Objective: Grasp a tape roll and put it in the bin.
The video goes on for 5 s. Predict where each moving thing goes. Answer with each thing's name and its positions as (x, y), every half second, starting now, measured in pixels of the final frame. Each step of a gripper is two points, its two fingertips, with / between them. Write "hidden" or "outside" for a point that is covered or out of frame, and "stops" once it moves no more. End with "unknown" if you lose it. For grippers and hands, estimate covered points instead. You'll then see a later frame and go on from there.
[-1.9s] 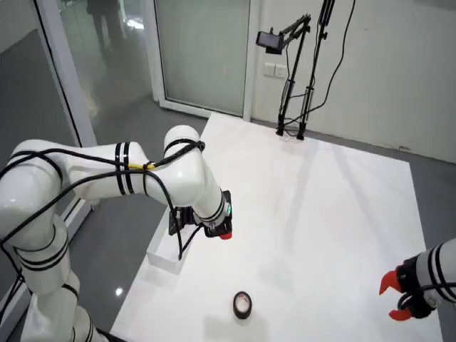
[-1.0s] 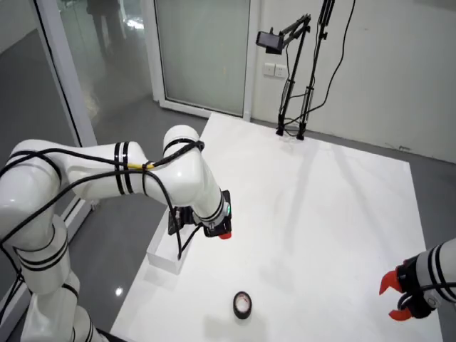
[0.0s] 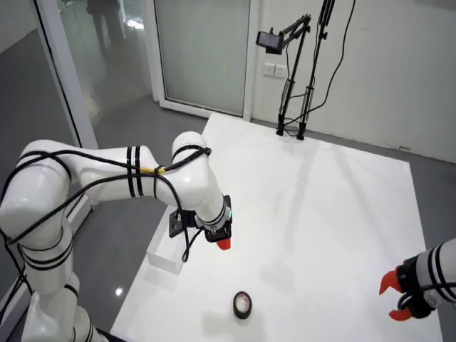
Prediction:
gripper: (223, 228)/(223, 245) (225, 232)/(225, 258) (230, 243)/(230, 269) (233, 252)/(233, 278) (238, 261)/(237, 285) (241, 272)/(241, 296) (242, 278)/(242, 302) (245, 282)/(245, 305) (244, 284)/(244, 304) (244, 296)/(244, 296) (244, 296)/(244, 297)

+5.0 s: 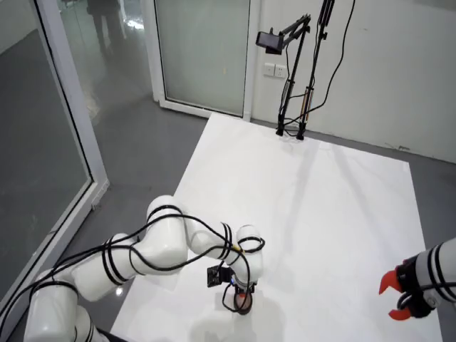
black tape roll: (243, 301) (236, 281) (214, 254) (192, 237) (173, 227) (171, 228) (174, 230) (174, 239) stops
gripper: (244, 296)/(244, 297) (238, 274)/(238, 275) (214, 242)/(214, 242) (185, 220)/(185, 220) (172, 218)/(172, 218) (169, 221)/(169, 221) (174, 224)/(174, 224) (171, 216)/(179, 239) (175, 229)/(175, 230) (174, 210)/(174, 210) (187, 194)/(187, 195)

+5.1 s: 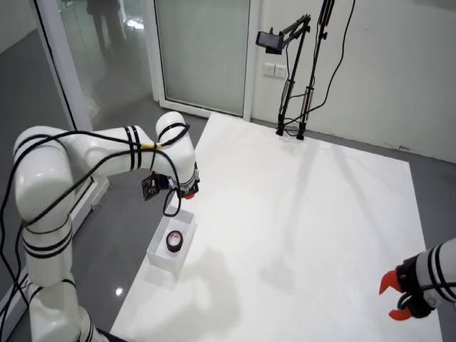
gripper: (191, 195)/(191, 195) (206, 223)/(206, 223) (209, 255)/(209, 255) (209, 265)/(209, 265) (208, 266)/(208, 267) (208, 265)/(208, 265) (208, 263)/(208, 264) (207, 256)/(207, 256) (204, 240)/(204, 240) (204, 241)/(204, 241) (206, 247)/(206, 247)

